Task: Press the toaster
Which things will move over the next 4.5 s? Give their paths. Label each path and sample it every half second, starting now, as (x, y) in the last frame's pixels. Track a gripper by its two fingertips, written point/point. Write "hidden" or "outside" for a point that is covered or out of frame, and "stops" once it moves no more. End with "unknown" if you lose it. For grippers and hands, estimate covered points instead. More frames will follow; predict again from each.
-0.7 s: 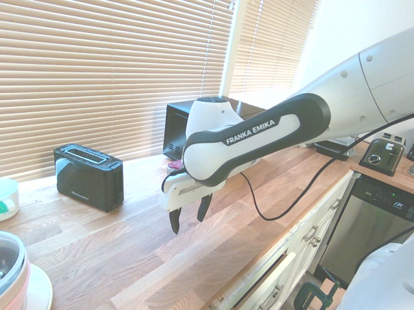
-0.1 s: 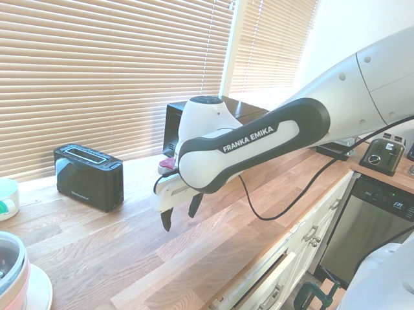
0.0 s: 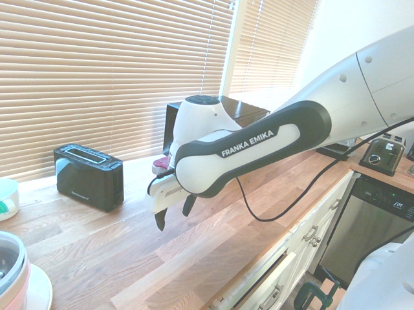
robot gripper: (162, 231)/(185, 216) (134, 202)/(159, 188) (110, 177)/(136, 163) (108, 168)/(131, 157) (107, 163)/(125, 156) (110, 164)/(120, 160) (116, 167)/(118, 165) (115, 168)/(117, 166) (116, 177)/(119, 176) (118, 186)/(120, 185)

